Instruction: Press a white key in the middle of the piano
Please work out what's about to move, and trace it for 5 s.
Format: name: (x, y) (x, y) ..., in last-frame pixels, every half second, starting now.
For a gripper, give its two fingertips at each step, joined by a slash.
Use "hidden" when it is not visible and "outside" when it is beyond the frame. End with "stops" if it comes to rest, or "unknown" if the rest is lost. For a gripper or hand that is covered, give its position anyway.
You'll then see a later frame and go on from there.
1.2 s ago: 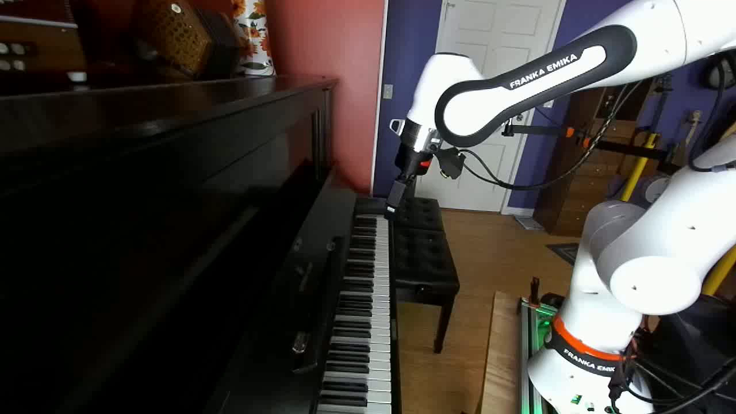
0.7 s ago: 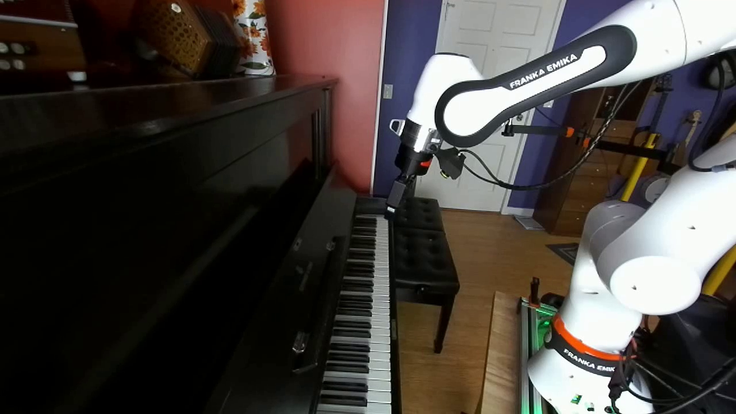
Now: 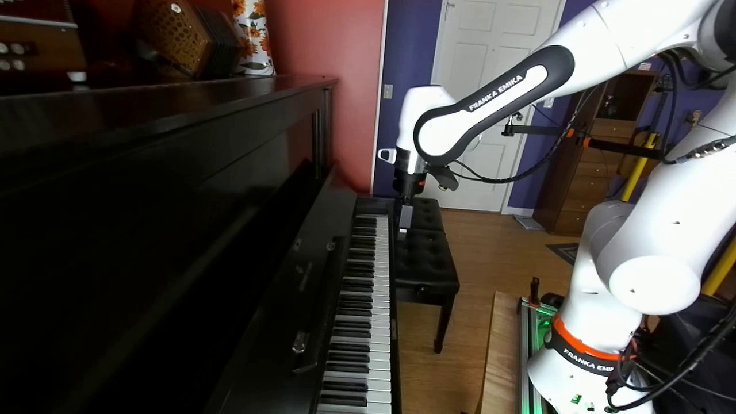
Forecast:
gripper: (400, 224)/(401, 240) (405, 235)/(413, 250) (404, 238)/(412, 253) (398, 242)/(403, 257) (396, 254)/(398, 263) (395, 264)/(395, 265) (389, 265)/(389, 265) stops

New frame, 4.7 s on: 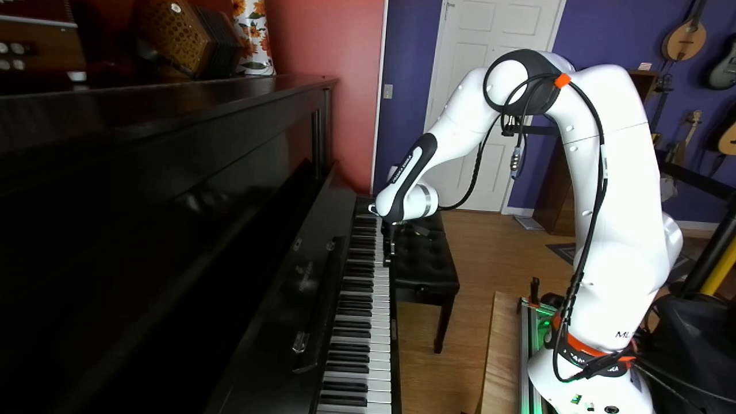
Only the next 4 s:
gripper: (385, 268)/(386, 268) (386, 270)/(386, 270) (386, 270)/(386, 271) (385, 268)/(385, 268) (379, 254)/(380, 257) (381, 234)/(383, 246) (384, 213)/(386, 229) (387, 196)/(388, 213) (387, 184)/(388, 202)

